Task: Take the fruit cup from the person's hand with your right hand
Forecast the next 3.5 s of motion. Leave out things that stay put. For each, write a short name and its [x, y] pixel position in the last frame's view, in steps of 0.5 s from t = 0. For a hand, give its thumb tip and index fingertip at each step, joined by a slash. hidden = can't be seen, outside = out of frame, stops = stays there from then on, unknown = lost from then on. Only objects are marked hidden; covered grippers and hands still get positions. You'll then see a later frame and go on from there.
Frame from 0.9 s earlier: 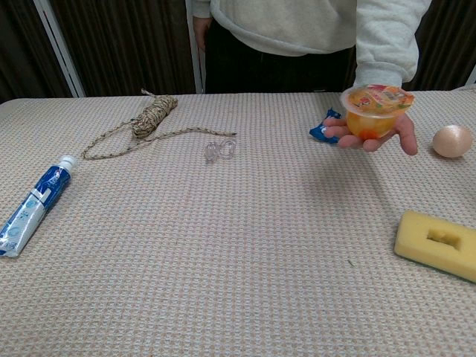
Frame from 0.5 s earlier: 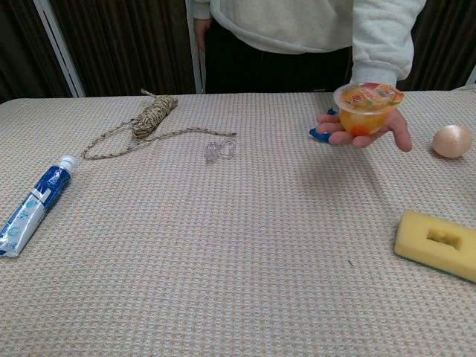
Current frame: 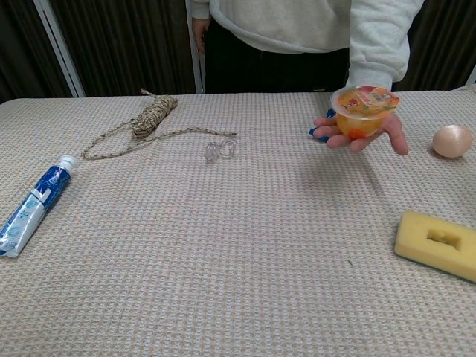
orange fruit cup: [362, 112] [361, 112] [363, 116] [366, 122] [362, 108] [415, 86] [455, 106] [458, 134]
robot hand: outside [475, 100]/[440, 38] [399, 129]/[361, 72] [379, 138]/[351, 92] [366, 128]/[343, 83] [419, 109]/[396, 61] [463, 128]/[436, 78] [468, 154]/[439, 103]
human hand on the left: [202, 50]/[205, 56] [202, 50]/[205, 56] [200, 50]/[204, 57] [200, 50]/[203, 57] [198, 52]/[203, 59] [197, 55]/[202, 63] [196, 58]/[201, 66] [196, 60]/[200, 67]
human hand on the right: [402, 152]/[354, 150] [402, 154]/[353, 151] [406, 157]/[355, 155] [409, 164]/[357, 165] [406, 167]/[348, 171] [399, 160]/[337, 167] [399, 149]/[337, 158] [402, 144]/[340, 154]

